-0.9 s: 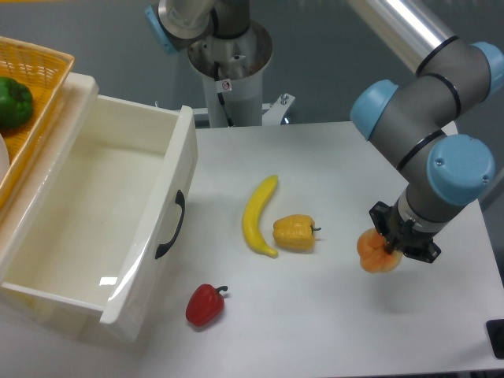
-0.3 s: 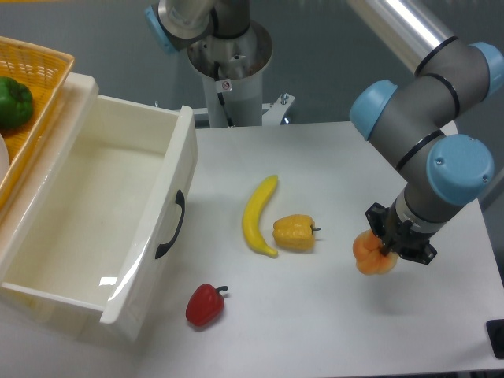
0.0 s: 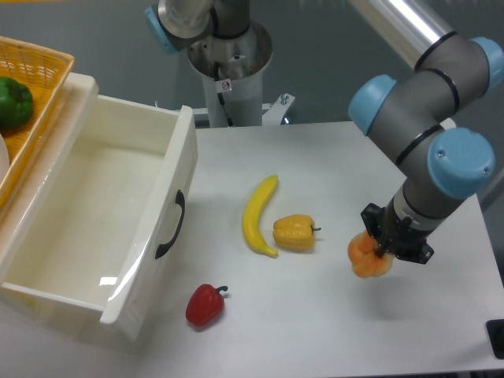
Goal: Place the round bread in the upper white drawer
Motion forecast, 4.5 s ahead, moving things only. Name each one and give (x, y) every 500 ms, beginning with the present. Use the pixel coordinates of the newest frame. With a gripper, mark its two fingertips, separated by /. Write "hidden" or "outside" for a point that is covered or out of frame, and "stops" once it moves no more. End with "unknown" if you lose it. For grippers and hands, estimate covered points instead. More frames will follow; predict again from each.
round orange bread roll: (370, 255) (339, 241) (291, 228) (242, 213) (193, 202) (143, 197) (93, 191) (136, 196) (136, 201) (136, 201)
gripper: (378, 251)/(378, 251) (347, 235)/(347, 235) (297, 220)/(297, 220) (249, 209)/(249, 209) (181, 180)/(181, 180) (107, 172)/(107, 172) (84, 181)/(84, 181) (103, 195)/(61, 161) (107, 197)/(63, 163) (177, 213)/(128, 185)

